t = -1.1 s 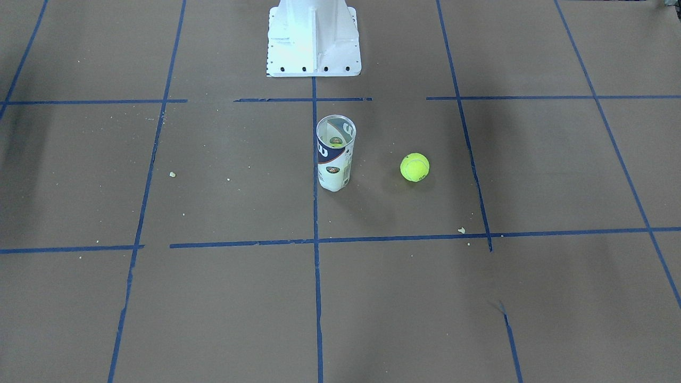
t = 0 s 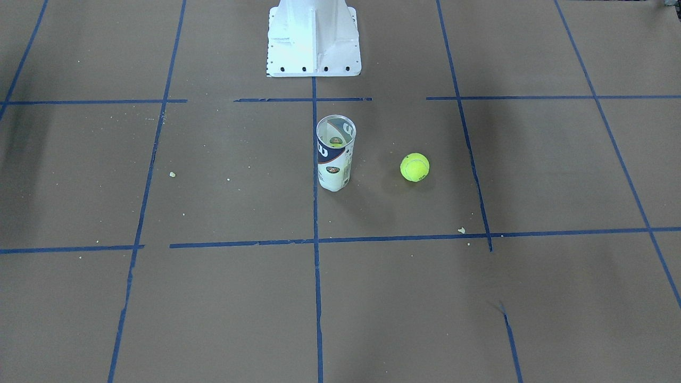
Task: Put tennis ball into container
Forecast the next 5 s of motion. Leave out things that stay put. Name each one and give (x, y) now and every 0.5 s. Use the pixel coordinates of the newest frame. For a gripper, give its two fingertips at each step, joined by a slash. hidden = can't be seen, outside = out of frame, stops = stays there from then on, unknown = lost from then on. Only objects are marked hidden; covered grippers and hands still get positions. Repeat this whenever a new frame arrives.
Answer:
yellow-green tennis ball: (415, 167) (415, 167) (415, 167) (415, 167) (415, 167) (415, 167) (414, 164) (413, 161) (399, 152) (369, 136) (340, 120)
robot's left gripper: outside outside/(650, 148) (550, 163)/(517, 161) (458, 164)/(425, 171) (435, 163)/(403, 172) (429, 164)/(398, 174) (429, 166)/(399, 176) (423, 168)/(401, 174) (416, 143)/(393, 150) (367, 114)/(344, 121) (345, 119)/(322, 128)

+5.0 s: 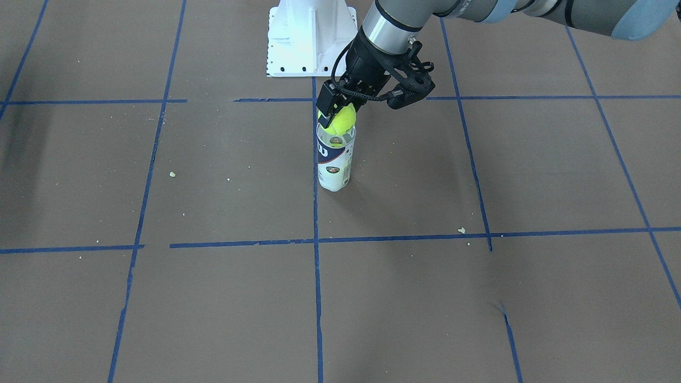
yellow-green tennis ball: (339, 119) (339, 122) (337, 132) (336, 137) stops
robot's left gripper: (345, 120)/(322, 128) (345, 123)/(322, 131) (352, 121)/(320, 132) (371, 126)/(338, 137) (496, 157)/(457, 160) outside/(647, 161) outside outside outside outside outside

